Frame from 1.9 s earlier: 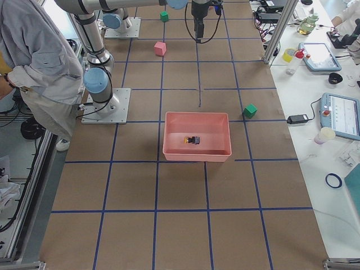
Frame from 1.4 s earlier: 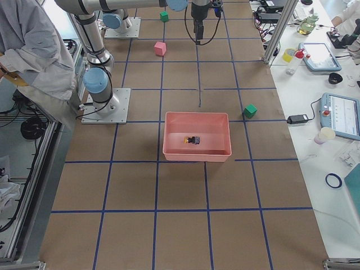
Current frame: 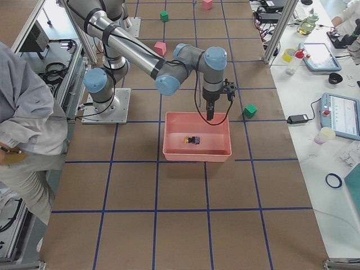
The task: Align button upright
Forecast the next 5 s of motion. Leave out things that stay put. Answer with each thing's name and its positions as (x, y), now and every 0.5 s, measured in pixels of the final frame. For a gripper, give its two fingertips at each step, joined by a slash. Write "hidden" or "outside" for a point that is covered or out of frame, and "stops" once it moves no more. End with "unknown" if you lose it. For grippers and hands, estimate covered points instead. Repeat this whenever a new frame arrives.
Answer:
robot's right gripper: (209, 105)/(209, 120) (207, 116)/(206, 130) (206, 120)/(205, 135) (202, 124)/(202, 138) (202, 126)/(201, 141) (200, 129)/(199, 143) (198, 130)/(196, 144) stops

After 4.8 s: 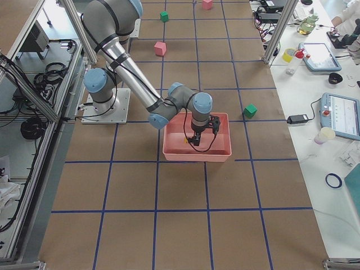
black push button with yellow cap: (192, 140) (192, 140) (192, 139) (192, 138) (199, 126) (205, 114) (209, 99) (205, 79) (202, 58) (198, 43) (194, 48)
robot's right gripper: (197, 130)/(196, 144) (196, 130)/(195, 144) (195, 131)/(194, 144) (195, 135)/(194, 142) (198, 132)/(197, 138) (207, 117)/(208, 123) (215, 86)/(217, 92) (212, 58)/(213, 63) (204, 44)/(204, 48) (197, 39)/(197, 43) (196, 46)/(196, 50)

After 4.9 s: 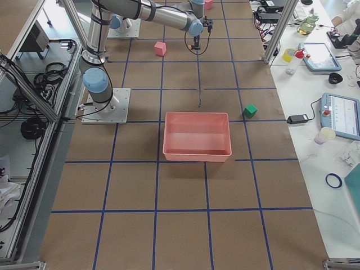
black push button with yellow cap: (195, 47) (194, 51) (193, 54) (192, 57) stops
robot's right gripper: (196, 45)/(195, 49) (195, 51)/(195, 55) (195, 53)/(195, 57) (194, 54)/(194, 58) (193, 55)/(193, 59) (193, 56)/(193, 59) (192, 56)/(192, 59) (192, 55)/(192, 59) (191, 56)/(191, 59) (193, 53)/(193, 57) (198, 40)/(198, 50)

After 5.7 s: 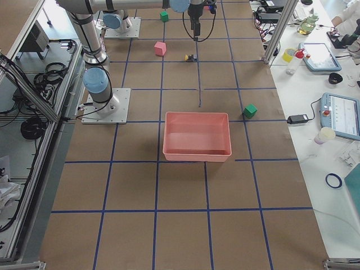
black push button with yellow cap: (191, 58) (191, 58) (191, 58) (191, 58) (191, 58) (191, 58) (191, 57) (194, 54) (197, 51) (198, 48) (198, 45)
robot's left gripper: outside outside/(196, 2) (195, 10)/(197, 17) (191, 25)/(193, 32) (189, 39)/(192, 47) (190, 48)/(192, 56) (188, 53)/(189, 61) (188, 56)/(188, 60) (194, 50)/(194, 54) (197, 44)/(199, 48) (194, 43)/(198, 46)

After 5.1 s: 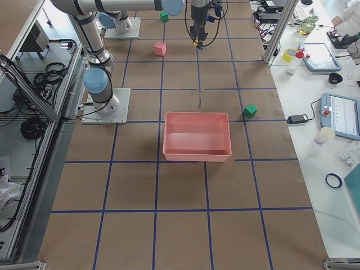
black push button with yellow cap: (198, 44) (199, 48) (200, 51) (200, 54) (199, 56) stops
robot's left gripper: (194, 44)/(198, 46) (197, 47)/(202, 49) (198, 52)/(203, 53) (195, 53)/(200, 55) (194, 53)/(199, 55) (194, 44)/(206, 47) (198, 21)/(209, 21) outside outside outside outside

